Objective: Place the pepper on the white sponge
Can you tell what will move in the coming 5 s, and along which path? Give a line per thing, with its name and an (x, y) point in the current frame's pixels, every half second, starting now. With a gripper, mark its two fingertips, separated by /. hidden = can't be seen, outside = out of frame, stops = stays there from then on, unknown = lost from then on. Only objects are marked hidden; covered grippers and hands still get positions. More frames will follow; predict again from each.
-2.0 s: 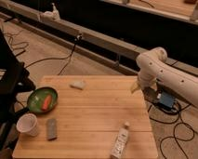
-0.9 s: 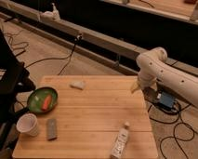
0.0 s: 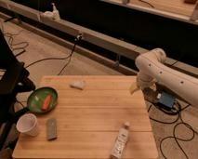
robot's right gripper: (133, 94)/(154, 90) (122, 100)/(141, 93) (99, 111)/(117, 101) (79, 118)/(99, 107) (79, 117)/(99, 107) (78, 105)/(98, 99) (57, 96)/(78, 91) (53, 94)/(74, 89) (53, 96)/(73, 91) (45, 97)/(65, 92) (35, 100)/(56, 93)

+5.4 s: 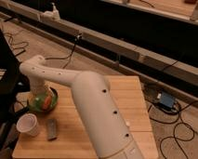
red-orange pepper: (47, 102) (47, 102) (47, 102) (45, 102) (45, 98) (49, 89) (58, 80) (61, 78) (72, 73) (76, 75) (79, 79)
robot's right gripper: (33, 104)/(53, 96) (35, 104)/(55, 98) (36, 107)/(55, 102) (45, 104)/(51, 103) (46, 98)/(47, 98) (50, 87)/(51, 87) (59, 78)/(60, 78) (62, 78)/(63, 78) (74, 73)/(75, 73) (78, 75)/(79, 76) (79, 79)/(83, 81)

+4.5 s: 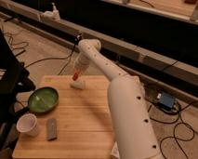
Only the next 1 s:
red-orange pepper: (76, 75) (79, 79) (80, 80)
robot's right gripper: (78, 75)/(79, 76) (79, 79)/(83, 81) (76, 79)/(89, 85)

